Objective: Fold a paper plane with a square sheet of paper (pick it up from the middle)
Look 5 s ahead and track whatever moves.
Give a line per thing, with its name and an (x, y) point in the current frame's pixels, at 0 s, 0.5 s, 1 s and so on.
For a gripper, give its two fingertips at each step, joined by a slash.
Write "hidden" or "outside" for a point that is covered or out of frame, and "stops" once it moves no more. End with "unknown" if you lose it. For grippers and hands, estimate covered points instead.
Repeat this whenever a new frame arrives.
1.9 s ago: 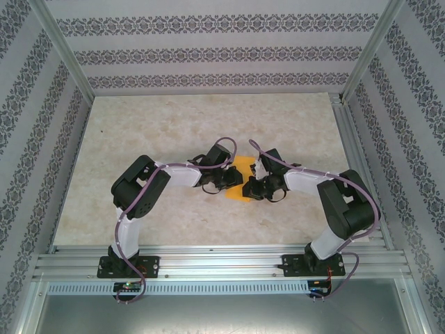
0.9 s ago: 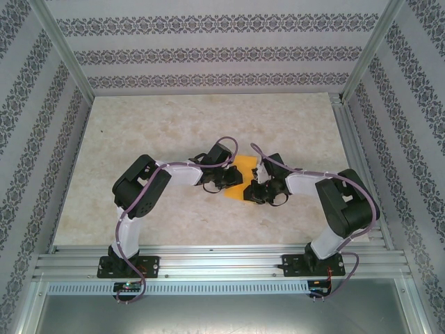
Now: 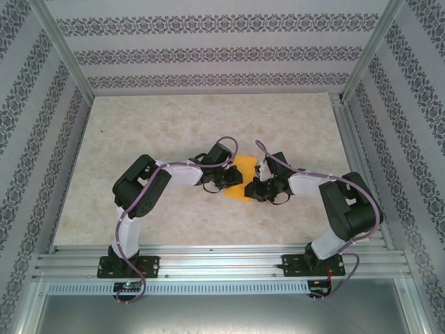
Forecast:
robot's left gripper: (239, 183)/(242, 182) (239, 183)/(242, 182) (239, 183)/(242, 182) (241, 181)/(242, 181) (243, 189)/(243, 188) (241, 190)/(242, 190) (240, 185)/(240, 185) (236, 179)/(237, 179) (235, 177)/(236, 176) (233, 174)/(234, 173) (233, 173)/(235, 172)
robot's right gripper: (243, 196)/(245, 197) (243, 197)/(245, 197) (242, 200)/(244, 200) (242, 199)/(242, 199) (242, 199)/(242, 199) (242, 199)/(242, 199) (243, 199)/(243, 199) (243, 199)/(243, 199) (245, 201)/(245, 201) (256, 204)/(257, 204) (250, 184)/(254, 185)

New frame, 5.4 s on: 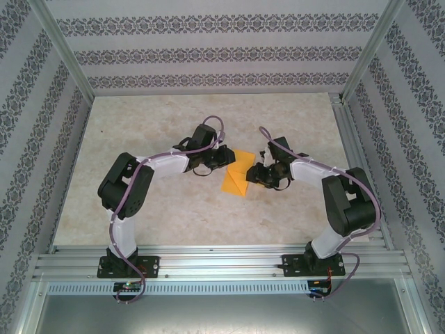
orange paper sheet: (238, 173) (238, 173) (238, 173) (243, 169) (247, 164) (252, 159) (240, 176) (236, 182) stops
robot's left gripper: (233, 161)/(235, 160) (232, 167)/(233, 167) (231, 173)/(232, 173) (231, 173)/(232, 173) (231, 173)/(232, 173) (204, 152)/(209, 149) (159, 162)/(163, 157) (169, 161)/(174, 157) (226, 178)/(228, 177) (226, 183)/(228, 183) (227, 183)/(228, 183)
robot's right gripper: (247, 180)/(254, 183) (244, 175)/(252, 178) (243, 174)/(251, 177) (241, 174)/(245, 176) (243, 174)/(243, 174) (253, 160)/(253, 160) (236, 181)/(237, 180) (228, 183)/(238, 179) (254, 182)/(264, 185) (248, 181)/(257, 184) (247, 184)/(255, 186)

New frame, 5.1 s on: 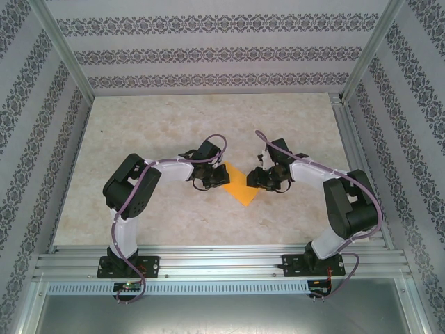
robot's left gripper: (227, 183)/(228, 183) (228, 184)/(233, 182) (237, 180)/(245, 175) (241, 183)/(248, 177) (243, 182)/(250, 176) (244, 185)/(248, 182) (247, 184)/(248, 183) (248, 185)/(248, 184) (247, 186)/(249, 183) stops

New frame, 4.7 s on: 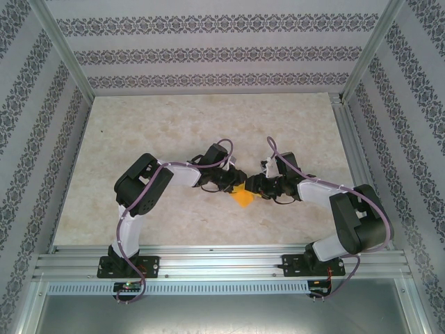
robot's left gripper: (244, 188)/(249, 184) (245, 188)/(250, 183) (249, 185)/(250, 184) (251, 185)/(251, 184) (249, 184)/(249, 184) (246, 186)/(249, 184) (244, 187)/(251, 182) (245, 188)/(248, 185) (245, 188)/(245, 187) (238, 184)/(239, 184) (236, 182)/(236, 182)
robot's right gripper: (242, 188)/(248, 191) (242, 188)/(248, 191) (243, 188)/(248, 192) (250, 187)/(255, 190) (252, 194)/(255, 196) (252, 195)/(254, 196) (249, 191)/(251, 193) (248, 191)/(250, 192) (247, 191)/(250, 193) (245, 189)/(248, 191) (241, 191)/(243, 192)

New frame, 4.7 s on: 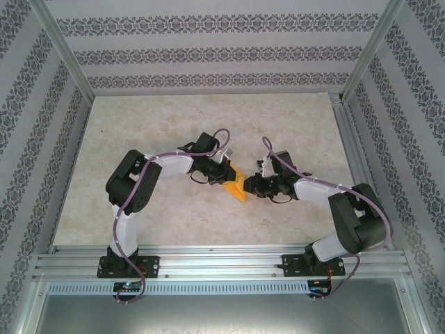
robot's left gripper: (236, 182)/(237, 182) (235, 185)/(235, 185) (232, 190)/(233, 189) stops
robot's right gripper: (241, 189)/(244, 191) (241, 191)/(244, 192) (239, 194)/(242, 196) (237, 197)/(240, 199) (239, 199)/(242, 200) (234, 196)/(237, 197) (234, 200)/(236, 201) (235, 201)/(237, 202) (237, 205)/(240, 206) (236, 209)/(238, 209) (237, 213)/(240, 214)

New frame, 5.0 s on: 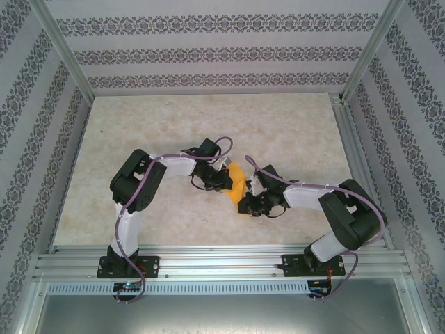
robot's right gripper: (237, 213)/(239, 213) (242, 188)/(243, 188) (238, 194)/(239, 194) (238, 192)/(240, 193) (236, 189)/(238, 190) (238, 180)/(240, 181) (239, 183)/(241, 184) (238, 177)/(240, 178) (241, 179)/(243, 180) (242, 177)/(244, 178) (241, 170)/(244, 171)

